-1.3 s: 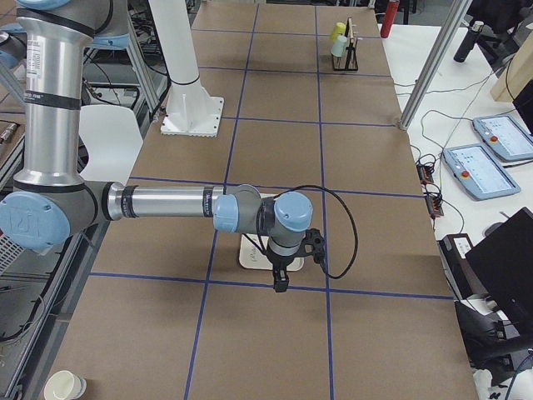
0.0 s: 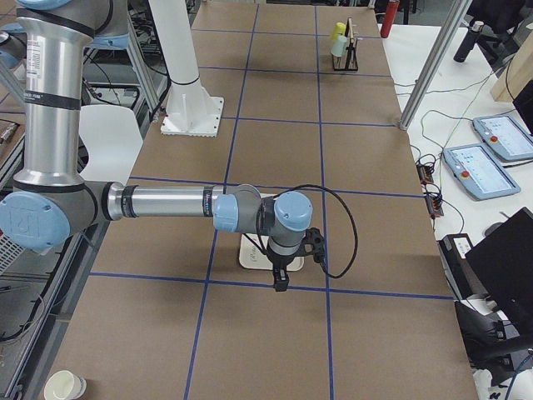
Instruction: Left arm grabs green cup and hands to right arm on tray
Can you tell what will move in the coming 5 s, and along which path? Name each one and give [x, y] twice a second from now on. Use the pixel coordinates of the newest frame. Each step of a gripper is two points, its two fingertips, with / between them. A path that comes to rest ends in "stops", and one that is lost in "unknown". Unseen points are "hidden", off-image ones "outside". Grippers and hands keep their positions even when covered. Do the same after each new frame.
robot's left gripper: outside outside outside [336, 13]/[333, 19] [340, 24]/[339, 32] [340, 30]/[339, 39] [340, 34]/[339, 43] stops

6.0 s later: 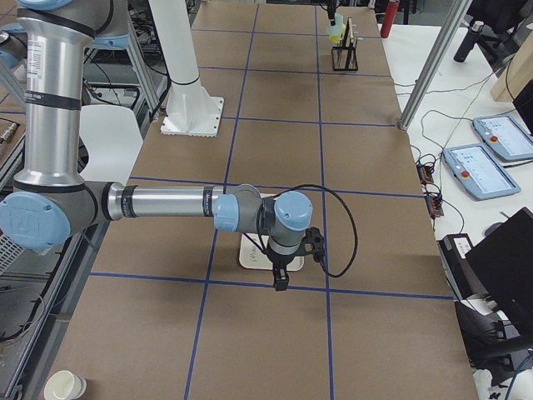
pale green cup: [335, 25] [334, 20] [333, 22] [332, 23] [331, 25] [319, 31] [307, 36] [296, 42] [285, 48] [283, 46] [282, 43]
robot's left gripper: [335, 19]/[333, 25] [333, 13]/[333, 20] [334, 15]/[334, 20] [334, 18]/[336, 21] [329, 24]/[332, 22] [315, 32]/[319, 26] [300, 38]/[304, 30] [290, 44]/[293, 36] [283, 48]/[286, 39] [277, 45]/[281, 35] [278, 42]/[283, 31]
robot's right gripper: [273, 256]/[277, 285] [278, 251]/[283, 279] [294, 232]/[296, 260] [308, 205]/[306, 232] [314, 177]/[311, 204] [313, 151]/[310, 178] [305, 132]/[304, 159] [298, 111]/[298, 137] [285, 89]/[287, 114] [277, 70]/[278, 92] [276, 56]/[276, 76]

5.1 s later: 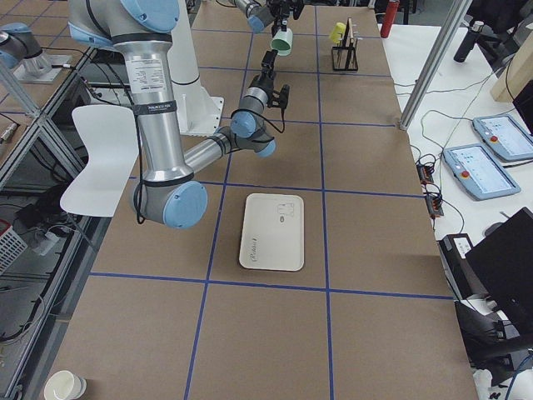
robot's right gripper: [276, 52]/[275, 72] [277, 40]/[275, 60] [281, 32]/[279, 53] [282, 29]/[279, 50] [283, 30]/[281, 51] [287, 30]/[284, 51] [287, 28]/[284, 49] [287, 24]/[284, 44] [287, 25]/[285, 41] [287, 34]/[286, 36] [287, 38]/[286, 39]

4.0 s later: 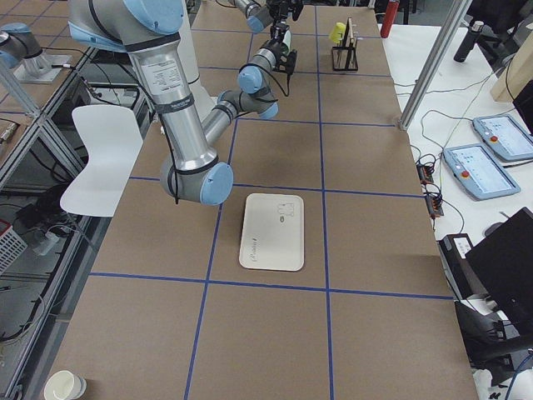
pale green cup: [281, 42] [285, 46] [289, 50] [296, 68] [307, 104] [303, 133] [291, 158] [282, 182] [276, 204] [272, 222] [272, 225]
robot's left gripper: [277, 44]/[282, 33] [276, 44]/[283, 29] [277, 45]/[282, 30] [278, 49]/[283, 36] [290, 54]/[294, 45] [305, 48]/[307, 46] [312, 28]/[310, 34] [314, 2]/[309, 10] outside stops
robot's right gripper: [287, 25]/[285, 41] [287, 35]/[286, 36] [287, 38]/[287, 39] [301, 60]/[301, 61] [315, 95]/[315, 95] [310, 127]/[310, 128] [294, 150]/[293, 151] [282, 175]/[282, 175] [274, 198]/[274, 198] [272, 216]/[272, 216] [274, 214]/[274, 224]

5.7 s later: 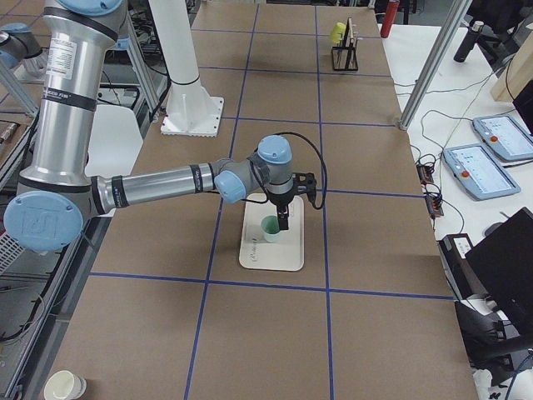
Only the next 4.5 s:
robot's right gripper: [283, 205]/[284, 228] [290, 219]/[296, 245] [280, 247]/[287, 276] [268, 263]/[272, 294] [266, 266]/[269, 297] [267, 265]/[270, 296] [267, 265]/[270, 296] [267, 265]/[270, 296] [268, 264]/[271, 295] [271, 261]/[275, 292]

